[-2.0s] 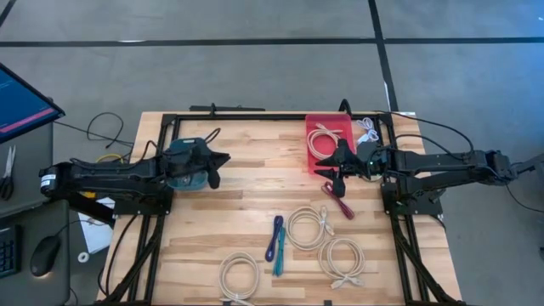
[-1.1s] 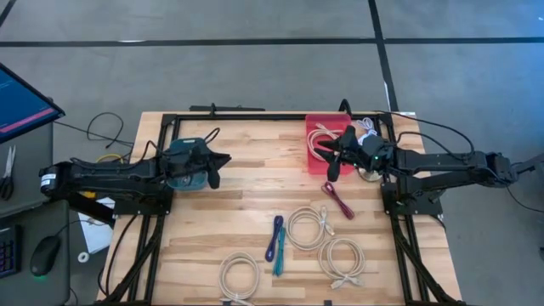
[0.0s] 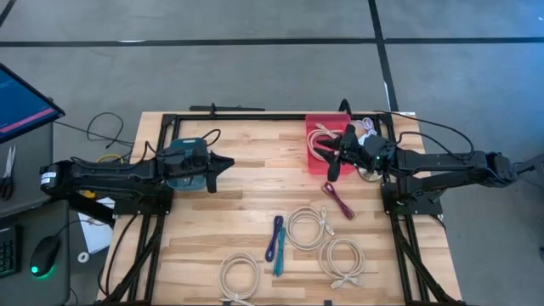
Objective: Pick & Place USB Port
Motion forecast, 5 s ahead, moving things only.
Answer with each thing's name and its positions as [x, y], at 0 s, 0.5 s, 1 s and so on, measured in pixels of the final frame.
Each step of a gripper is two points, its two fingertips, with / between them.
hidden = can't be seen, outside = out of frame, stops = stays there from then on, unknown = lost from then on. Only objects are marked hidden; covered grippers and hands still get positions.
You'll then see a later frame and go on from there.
maroon bundled cable: [337, 201] [337, 201] [337, 201] [337, 201] [337, 201] [337, 201] [337, 200] [336, 200] [311, 188] [289, 172] [268, 165]
robot's right gripper: [314, 148]/[316, 142] [317, 154]/[319, 148] [341, 168]/[344, 164] [341, 184]/[347, 179] [344, 195]/[350, 190] [343, 206]/[348, 202] [342, 210]/[346, 206] [343, 207]/[343, 207] [321, 196]/[321, 196] [299, 177]/[299, 177] [277, 175]/[277, 175]

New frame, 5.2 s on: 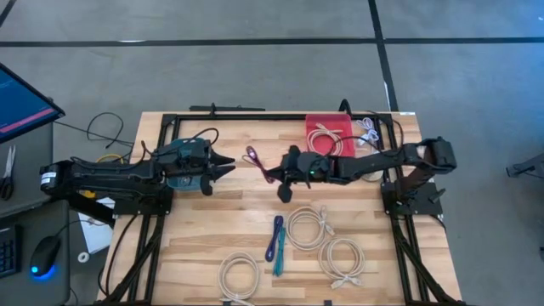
maroon bundled cable: [258, 164] [252, 165] [245, 165] [240, 164] [238, 159] [217, 146] [208, 152] [199, 159] [197, 163] stops
robot's left gripper: [235, 161]/[235, 167] [235, 160]/[235, 166] [235, 162]/[235, 164] [235, 162]/[235, 162] [234, 156]/[234, 156] [212, 144]/[212, 144] [193, 141]/[194, 141] [192, 148]/[193, 148] [193, 152]/[194, 152] [192, 150]/[198, 152] [223, 152]/[224, 156]
robot's right gripper: [266, 174]/[266, 174] [248, 175]/[248, 175] [246, 176]/[246, 176] [247, 178]/[248, 176] [261, 170]/[262, 167] [290, 160]/[291, 158] [306, 163]/[307, 161] [307, 163]/[308, 161] [307, 163]/[308, 161] [306, 163]/[308, 161] [303, 187]/[304, 185]

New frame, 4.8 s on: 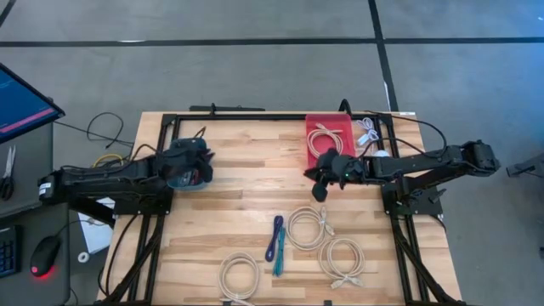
beige coiled cable: [309, 228] [309, 228] [309, 228] [309, 228] [308, 228] [308, 220] [310, 204] [319, 165] [329, 139] [330, 137] [325, 141]
robot's left gripper: [211, 150]/[215, 153] [226, 157]/[227, 161] stops
robot's right gripper: [303, 174]/[304, 172] [312, 197]/[313, 195] [317, 207]/[319, 203] [314, 216]/[316, 211] [313, 219]/[315, 214] [313, 214]/[313, 214] [315, 188]/[315, 188] [328, 149]/[328, 149] [342, 124]/[342, 124] [341, 124]/[341, 124] [336, 130]/[336, 130]

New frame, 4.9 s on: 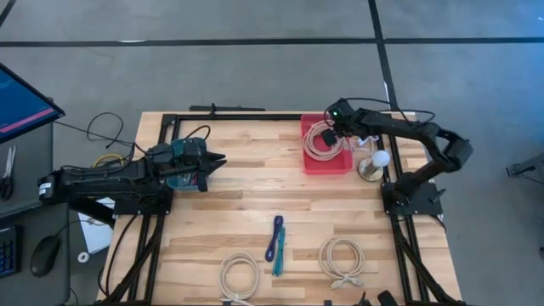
robot's right gripper: [336, 129]/[336, 129] [333, 132]/[336, 130] [329, 134]/[334, 130] [325, 167]/[328, 162] [326, 191]/[327, 185] [328, 204]/[330, 198] [325, 211]/[327, 205] [300, 219]/[299, 212] [292, 232]/[290, 225] [282, 236]/[280, 228] [283, 233]/[282, 231]

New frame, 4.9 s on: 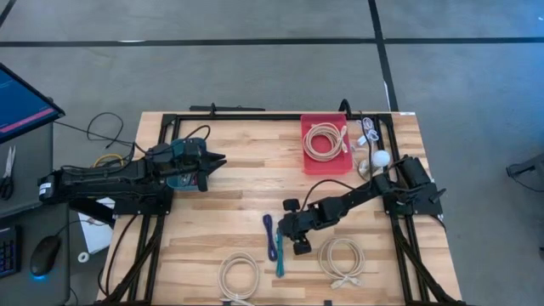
teal bundled cable: [280, 252] [280, 252] [280, 252] [278, 252] [274, 251] [271, 251] [276, 243] [270, 211] [269, 187] [268, 171] [255, 164]
robot's right gripper: [283, 235]/[282, 230] [285, 232]/[285, 229] [282, 238]/[280, 234] [282, 242]/[275, 232] [282, 246]/[275, 236] [281, 240]/[279, 238] [290, 235]/[290, 235] [285, 207]/[285, 207] [284, 189]/[284, 189] [277, 170]/[277, 170] [262, 170]/[262, 170]

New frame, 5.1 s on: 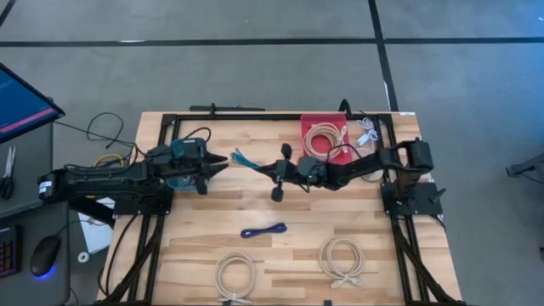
teal bundled cable: [251, 164] [237, 163] [233, 166] [232, 167] [230, 163] [227, 156] [217, 152] [202, 150] [195, 152] [198, 154] [201, 152]
robot's left gripper: [228, 159]/[228, 165] [228, 160]/[228, 169] [228, 159]/[228, 168] [228, 159]/[228, 164] [228, 161]/[228, 162] [227, 157]/[227, 158] [216, 145]/[216, 145] [198, 140]/[198, 141] [192, 141]/[192, 142] [194, 148]/[195, 148] [192, 147]/[198, 149]
robot's right gripper: [257, 170]/[257, 170] [241, 169]/[241, 169] [240, 173]/[240, 173] [239, 177]/[239, 177] [239, 178]/[239, 176] [249, 179]/[249, 174] [264, 155]/[266, 152] [278, 156]/[280, 153] [285, 157]/[287, 155] stops

